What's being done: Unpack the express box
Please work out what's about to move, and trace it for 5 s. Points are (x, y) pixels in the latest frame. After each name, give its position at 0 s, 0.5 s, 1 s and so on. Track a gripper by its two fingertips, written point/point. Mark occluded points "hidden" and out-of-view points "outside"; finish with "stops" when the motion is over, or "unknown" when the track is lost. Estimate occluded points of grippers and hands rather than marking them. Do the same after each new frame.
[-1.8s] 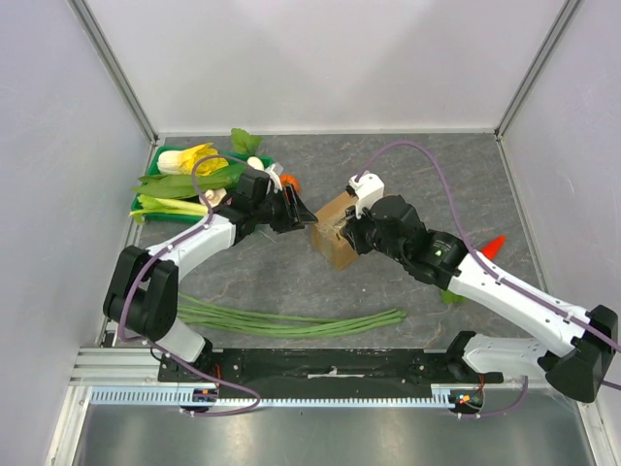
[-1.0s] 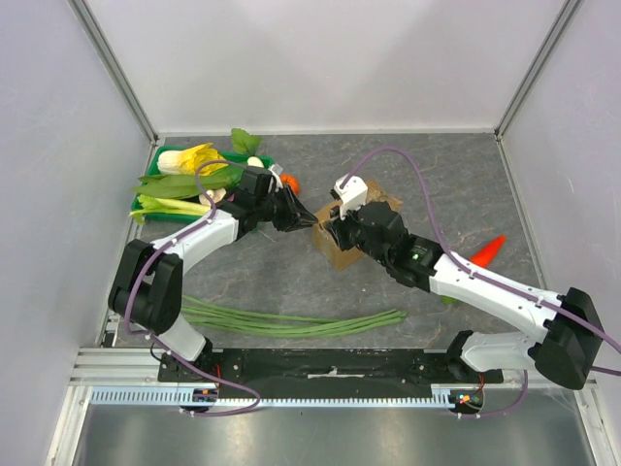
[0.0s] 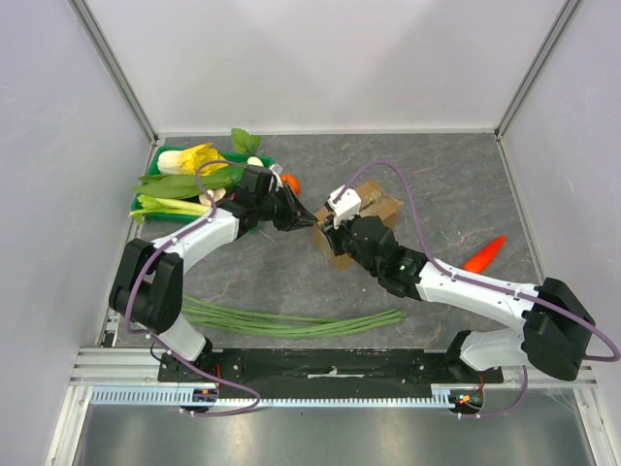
yellow utility knife: (327, 227) (328, 228) (329, 228) (331, 232) (335, 238) (338, 243) (345, 249) (354, 249) (361, 232) hidden (437, 191)
robot's left gripper: (314, 223)/(316, 221) (316, 225)/(317, 224) (316, 225)/(317, 224) (316, 225)/(317, 224) (316, 230)/(317, 229) (316, 231)/(317, 230) (316, 231)/(316, 231) (315, 229)/(316, 229) (309, 221)/(321, 211) (291, 205)/(307, 197) (289, 211)/(305, 202)
robot's right gripper: (322, 225)/(325, 223) (327, 232)/(330, 230) (326, 226)/(328, 224) (324, 228)/(327, 227) (326, 237)/(329, 236) (335, 247)/(338, 245) (343, 252)/(346, 251) (350, 252)/(353, 250) (377, 220)/(381, 220) (430, 216)/(433, 217) (441, 195)/(442, 197)

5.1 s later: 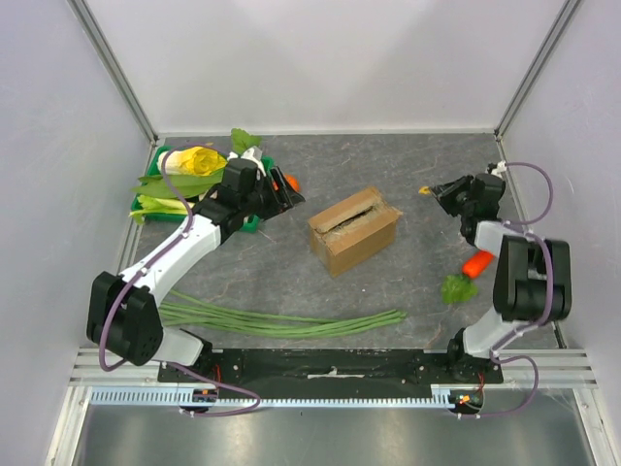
robot's left gripper: (285, 207)/(302, 198) (283, 193)/(301, 184) (293, 193)/(308, 186) (310, 222)/(317, 217) (317, 234)/(323, 231) (304, 224)/(314, 220) (315, 230)/(326, 225) (315, 239)/(326, 234) (316, 224)/(327, 220) (324, 242)/(335, 237) (322, 242)/(334, 237)
robot's right gripper: (432, 189)/(433, 191) (434, 181)/(443, 196) (449, 195)/(466, 211) (406, 242)/(409, 243) (378, 217)/(392, 220) (383, 198)/(409, 201) (350, 214)/(380, 208) (348, 226)/(378, 216) (351, 225)/(381, 215) (352, 227)/(381, 218) (360, 227)/(386, 218)

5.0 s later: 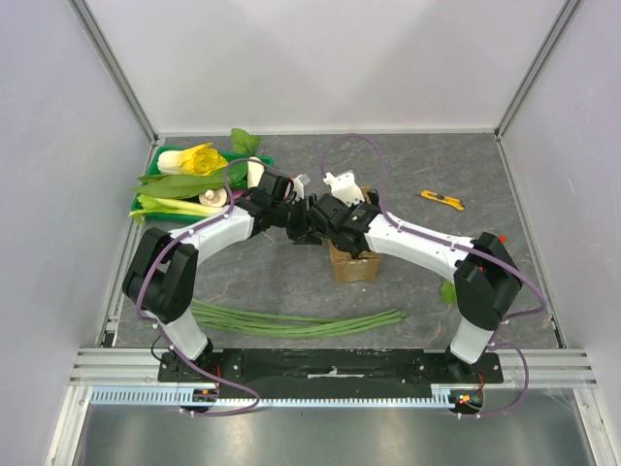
robot's left gripper: (322, 242)/(334, 237) (321, 241)/(334, 236) (321, 241)/(334, 236) (312, 228)/(327, 224) (303, 211)/(328, 208) (312, 216)/(341, 216) (305, 223)/(336, 225) (315, 223)/(346, 224) (313, 231)/(343, 231) (303, 212)/(334, 211) (280, 221)/(309, 219)
robot's right gripper: (361, 226)/(386, 217) (386, 208)/(411, 205) (387, 230)/(403, 229) (379, 197)/(390, 196) (368, 217)/(383, 215) (371, 223)/(371, 223) stops

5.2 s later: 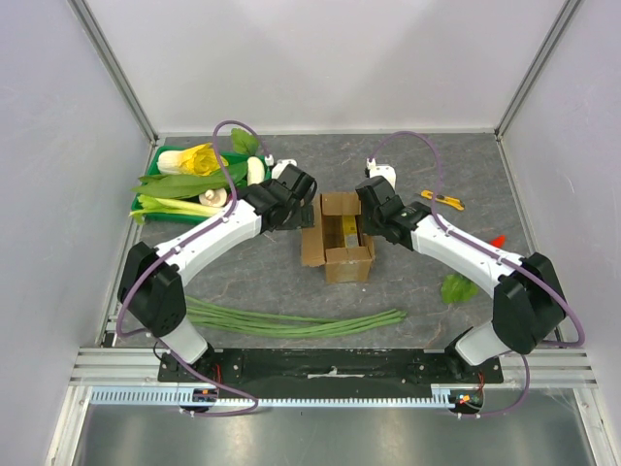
robot's left gripper: (276, 224)/(305, 221) (305, 224)/(309, 224) (312, 214)/(317, 214) (311, 223)/(326, 223) (320, 226)/(320, 226) (324, 222)/(325, 223) (310, 217)/(328, 225) (282, 217)/(304, 215) (278, 222)/(300, 219) (280, 223)/(302, 220) (286, 228)/(308, 225)
robot's right gripper: (369, 223)/(369, 223) (368, 222)/(368, 222) (367, 221)/(368, 221) (366, 221)/(367, 220) (358, 217)/(374, 215) (354, 206)/(382, 193) (361, 219)/(390, 204) (347, 233)/(372, 213) (354, 228)/(377, 208) (363, 205)/(391, 191) (381, 196)/(404, 189)

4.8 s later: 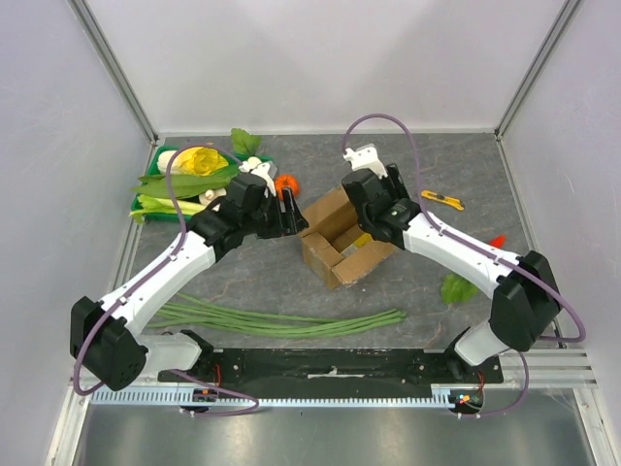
brown cardboard box: (349, 238) (350, 236) (350, 236) (347, 237) (343, 233) (339, 227) (336, 228) (335, 228) (332, 228) stops
robot's left gripper: (285, 228)/(307, 224) (288, 228)/(309, 225) (289, 224)/(311, 220) (288, 223)/(309, 220) (284, 227)/(306, 224) (282, 238)/(303, 235) (282, 229)/(306, 226) (290, 230)/(316, 231) (285, 222)/(311, 224) (273, 209)/(301, 210) (248, 217)/(275, 215)
robot's right gripper: (378, 194)/(401, 187) (381, 202)/(404, 195) (372, 198)/(391, 192) (364, 213)/(386, 203) (367, 218)/(378, 214) (380, 223)/(380, 223) (374, 233)/(377, 233) (369, 232)/(376, 232) stops

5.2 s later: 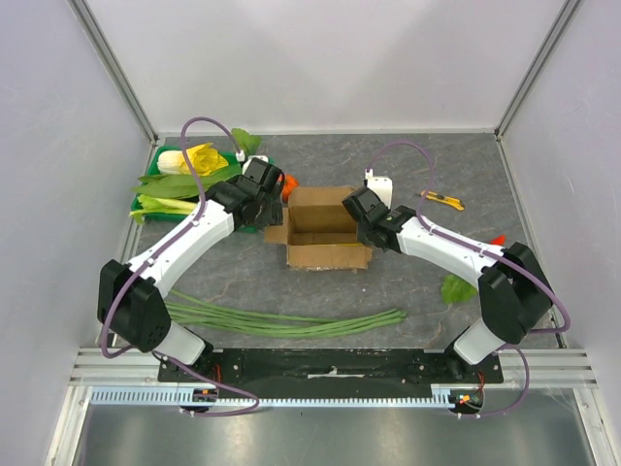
brown cardboard box: (328, 228) (328, 228) (328, 228) (328, 228) (331, 231) (341, 233) (348, 228) (348, 228) (350, 227) (357, 225) (362, 219)
robot's left gripper: (247, 221)/(274, 219) (271, 225)/(275, 225) (273, 213)/(286, 212) (280, 224)/(294, 223) (290, 223)/(292, 223) (307, 212)/(308, 213) (307, 196)/(328, 204) (300, 190)/(323, 186) (319, 238)/(333, 227) (322, 236)/(335, 226) (329, 220)/(329, 220)
robot's right gripper: (366, 233)/(374, 234) (363, 234)/(376, 233) (362, 212)/(388, 211) (360, 208)/(387, 206) (354, 213)/(380, 208) (341, 222)/(364, 214) (339, 218)/(365, 209) (346, 211)/(374, 202) (353, 212)/(382, 205) (356, 217)/(384, 209) (352, 220)/(379, 210)

